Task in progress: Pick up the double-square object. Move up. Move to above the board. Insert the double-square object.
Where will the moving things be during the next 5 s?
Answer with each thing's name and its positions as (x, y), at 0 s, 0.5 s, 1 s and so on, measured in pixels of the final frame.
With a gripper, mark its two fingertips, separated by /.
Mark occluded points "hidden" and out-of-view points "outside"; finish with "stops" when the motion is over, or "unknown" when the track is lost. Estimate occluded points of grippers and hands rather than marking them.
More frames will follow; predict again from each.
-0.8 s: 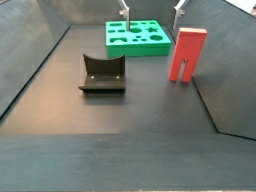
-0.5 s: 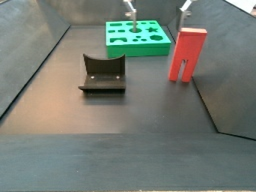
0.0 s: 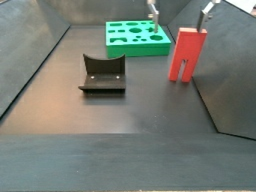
red double-square peg: (187, 53) (188, 53) (190, 53) (190, 52) (189, 51) (189, 50) (189, 50) (189, 50) (188, 48) (189, 37) (193, 22)
gripper: (158, 32)/(195, 32) (174, 30)/(209, 31) (179, 39)/(213, 41) (180, 42)/(211, 46) (179, 41)/(210, 46) (178, 36)/(209, 42) (184, 37)/(198, 40) (184, 37)/(198, 40) (182, 35)/(196, 38) (186, 22)/(200, 24) (188, 5)/(203, 8)

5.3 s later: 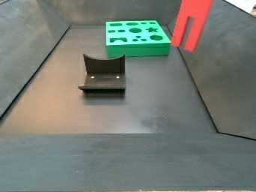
red double-square peg: (194, 12) (182, 0) hidden hidden hidden hidden (115, 0) (115, 0) (118, 2) (118, 6) (120, 10)
gripper: outside outside outside outside outside outside outside outside outside outside (116, 0)/(126, 2)

